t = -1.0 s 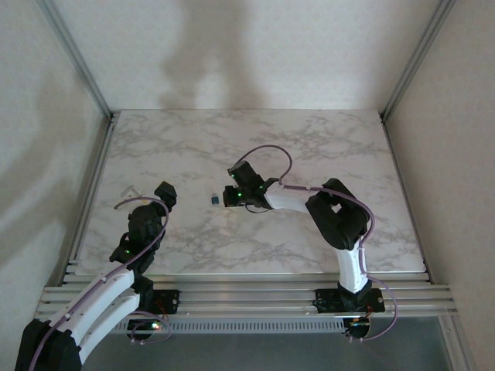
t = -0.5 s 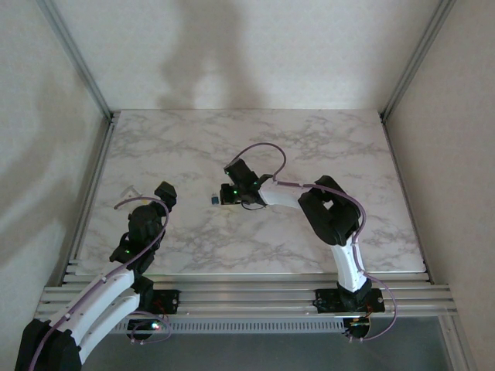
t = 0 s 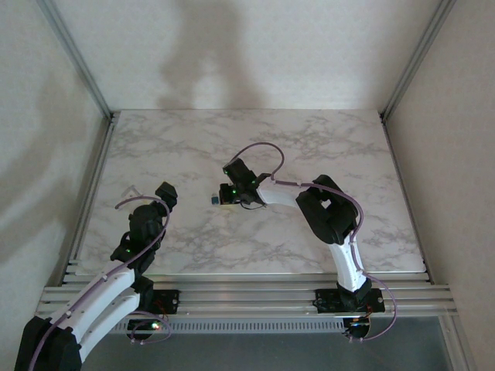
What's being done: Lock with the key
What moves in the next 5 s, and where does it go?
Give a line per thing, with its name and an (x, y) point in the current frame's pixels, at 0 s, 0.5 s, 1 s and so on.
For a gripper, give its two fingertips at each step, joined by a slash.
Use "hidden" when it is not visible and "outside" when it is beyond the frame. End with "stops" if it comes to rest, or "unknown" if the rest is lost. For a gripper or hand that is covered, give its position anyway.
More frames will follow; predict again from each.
robot's left gripper: (145, 200)/(163, 184) (145, 200)/(163, 184) (145, 200)/(163, 184) (144, 200)/(163, 184) (144, 200)/(163, 183) (141, 202)/(159, 184) (137, 198)/(155, 180) (133, 185)/(154, 166) (132, 168)/(157, 151) (122, 166)/(147, 150) (118, 174)/(144, 160)
robot's right gripper: (223, 197)/(223, 197) (222, 198)/(224, 198) (222, 199)/(226, 199) (214, 197)/(235, 195) (211, 184)/(235, 175) (243, 181)/(270, 166) (287, 183)/(317, 174) (320, 183)/(350, 184) (328, 184)/(356, 188) (323, 181)/(351, 183) (323, 179)/(349, 180)

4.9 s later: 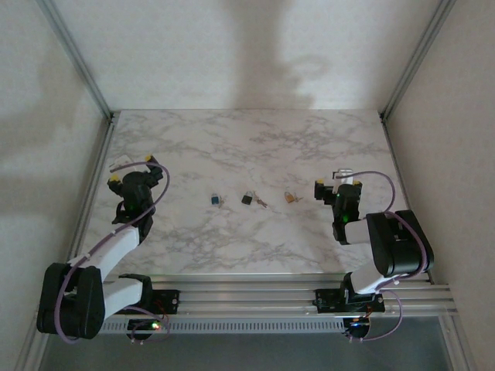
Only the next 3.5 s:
robot's left gripper: (119, 173)/(145, 158) (120, 185)/(146, 173) (124, 181)/(151, 172) (130, 182)/(157, 174) stops

